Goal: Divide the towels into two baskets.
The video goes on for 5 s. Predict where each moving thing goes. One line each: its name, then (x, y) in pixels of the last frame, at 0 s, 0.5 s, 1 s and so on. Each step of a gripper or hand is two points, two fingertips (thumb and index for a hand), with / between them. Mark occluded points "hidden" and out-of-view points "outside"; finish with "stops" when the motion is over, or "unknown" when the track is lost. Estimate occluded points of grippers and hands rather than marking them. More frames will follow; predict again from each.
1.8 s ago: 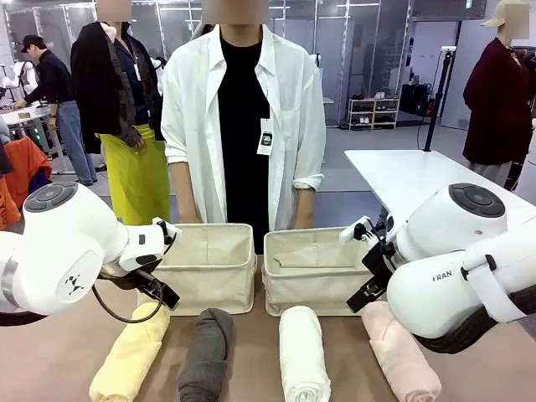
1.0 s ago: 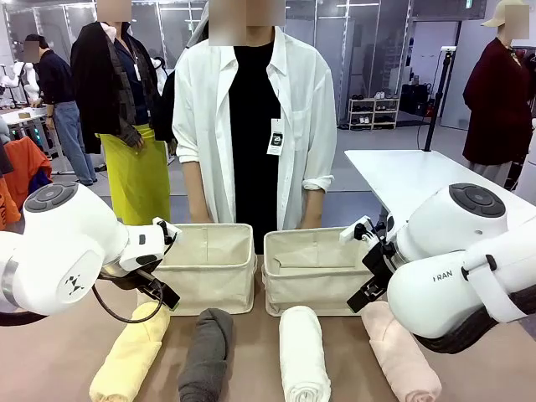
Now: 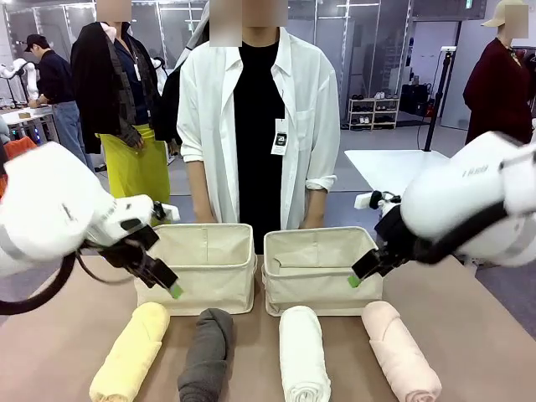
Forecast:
hand on the left: (216, 236)/(210, 248) (215, 236)/(209, 247) (214, 235)/(208, 247) (214, 235)/(208, 247) (220, 234)/(213, 246) (234, 232)/(227, 245) (244, 230)/(237, 244) (237, 231)/(231, 244) (223, 232)/(217, 245) (215, 234)/(209, 246) (211, 234)/(204, 246)
hand on the right: (301, 239)/(306, 251) (299, 238)/(304, 251) (298, 238)/(303, 250) (297, 238)/(303, 250) (302, 233)/(308, 247) (314, 222)/(322, 240) (323, 213)/(333, 233) (322, 213)/(333, 233) (318, 213)/(330, 232) (312, 210)/(326, 230) (312, 209)/(327, 229)
robot's left gripper: (179, 295)/(157, 284) (133, 255)/(127, 269) (48, 262)/(49, 287) outside outside stops
robot's right gripper: (379, 273)/(352, 282) (390, 265)/(380, 245) (475, 296)/(468, 265) (533, 314)/(525, 280) (531, 315)/(523, 280) (531, 314)/(523, 280) (531, 314)/(523, 280) (524, 304)/(513, 272) (459, 290)/(433, 274) (420, 303)/(388, 299) (408, 319)/(372, 317)

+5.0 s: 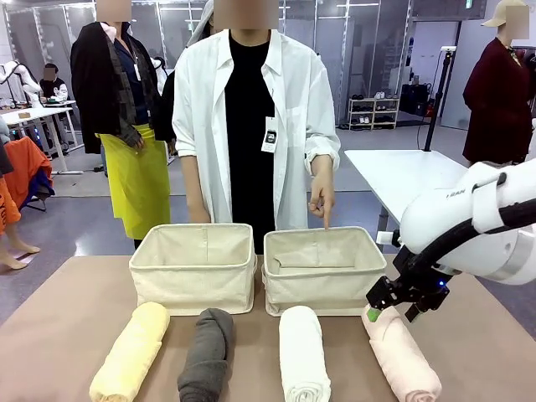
rolled pink towel: (400, 353) (402, 353) (404, 352) (405, 348) (406, 330) (408, 299) (406, 295) (369, 265) (340, 242) (327, 248) (320, 269)
robot's right gripper: (408, 319)/(372, 317) (407, 333)/(371, 335) (398, 340)/(368, 343) (383, 338)/(378, 339) (387, 325)/(375, 329) (369, 302)/(367, 313) (367, 302)/(369, 315) (342, 282)/(345, 293) (316, 251)/(318, 259) (304, 252)/(306, 261) (302, 254)/(305, 275)

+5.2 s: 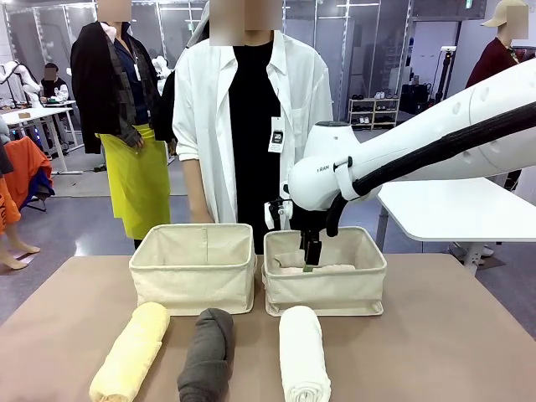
hand on the left: (214, 235)/(208, 248) (215, 236)/(209, 249) (210, 237)/(204, 250) (209, 237)/(202, 250) (209, 237)/(202, 250) (209, 237)/(202, 250) (213, 237)/(206, 250) (220, 236)/(214, 248) (221, 227)/(214, 240) (212, 206)/(201, 223) (218, 215)/(208, 235)
hand on the right: outside outside outside (294, 237)/(301, 250) (294, 238)/(301, 250) (297, 238)/(303, 250) (300, 238)/(306, 250) (303, 238)/(309, 250) (314, 238)/(320, 250) (327, 237)/(333, 249) (327, 236)/(333, 249)
robot's left gripper: outside outside outside outside outside outside outside outside outside outside (5, 262)/(4, 285)
robot's right gripper: (304, 249)/(306, 271) (305, 247)/(307, 270) (305, 248)/(307, 270) (303, 237)/(304, 259) (325, 227)/(318, 241) (386, 257)/(382, 254) (448, 302)/(460, 291) (516, 303)/(534, 282) stops

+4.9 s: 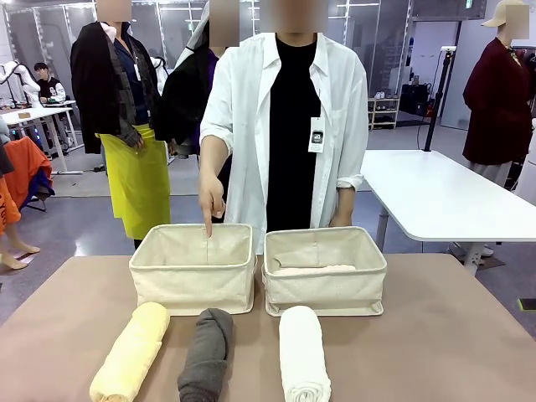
rolled yellow towel: (131, 355) (131, 355) (131, 355) (131, 355) (131, 355) (132, 356) (131, 349) (116, 315) (100, 280) (90, 262) (98, 252)
hand on the left: (219, 216)/(209, 236) (213, 213)/(204, 232) (204, 213)/(198, 233) (197, 214)/(192, 235) (198, 215)/(193, 235) (197, 215)/(192, 236) (200, 215)/(195, 237) stops
hand on the right: (328, 236)/(334, 249) (318, 237)/(324, 249) (297, 236)/(303, 249) (288, 234)/(294, 248) (287, 234)/(293, 248) (291, 234)/(297, 248) (293, 235)/(299, 248) stops
robot's left gripper: outside (59, 261)/(49, 279) (114, 308)/(90, 315) (139, 312)/(108, 320) (151, 331)/(117, 339) (153, 347)/(126, 353) (148, 350)/(137, 353) (132, 318)/(120, 320) (120, 260)/(117, 255) (104, 266)/(110, 254) (110, 262)/(116, 250)

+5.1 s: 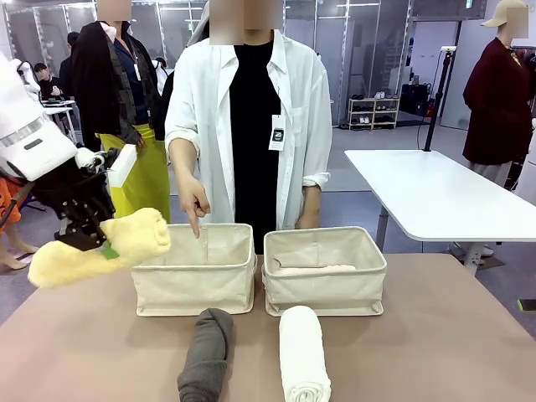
rolled yellow towel: (100, 250) (162, 230) (181, 227) (189, 230) (194, 243) (200, 255) (204, 266) stops
hand on the left: (203, 216)/(198, 238) (203, 216)/(198, 238) (203, 215)/(198, 236) (204, 220)/(198, 238) (207, 231)/(200, 245) (208, 236)/(201, 248) stops
robot's left gripper: (116, 254)/(122, 241) (173, 237)/(179, 226) (190, 231)/(195, 222) (199, 234)/(202, 226) (198, 243)/(204, 231) (196, 242)/(203, 225) (198, 243)/(207, 225) (198, 243)/(206, 225) (190, 228)/(198, 213) (125, 222)/(138, 220) (25, 269)/(41, 278)

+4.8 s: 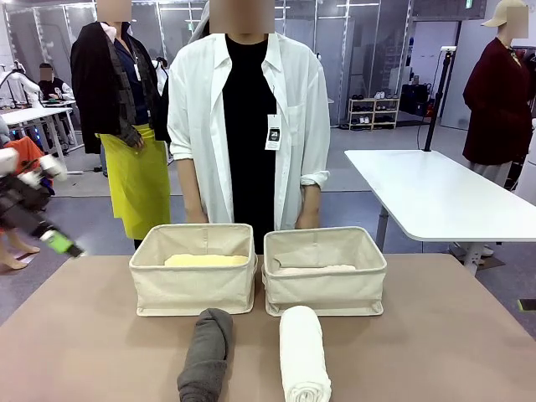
hand on the left: (209, 236)/(202, 249) (210, 236)/(204, 249) (220, 234)/(214, 247) (237, 232)/(231, 245) (242, 230)/(236, 244) (238, 231)/(231, 244) (228, 232)/(222, 245) (219, 233)/(212, 246) (210, 234)/(203, 247) stops
hand on the right: (296, 235)/(301, 249) (296, 235)/(302, 249) (302, 234)/(308, 247) (313, 198)/(315, 212) (320, 209)/(329, 227) (320, 213)/(332, 234) (316, 212)/(330, 234) (312, 212)/(327, 234) (308, 211)/(324, 234) (306, 210)/(320, 234) (305, 210)/(319, 233)
robot's left gripper: (69, 249)/(83, 252) outside stops
robot's right gripper: (520, 304)/outside (520, 304)/outside (520, 304)/outside (520, 304)/outside (519, 303)/(534, 280) (452, 280)/(454, 262) (396, 283)/(373, 274) (362, 308)/(328, 303) (340, 325)/(305, 320) (322, 336)/(287, 330) (313, 351)/(278, 348)

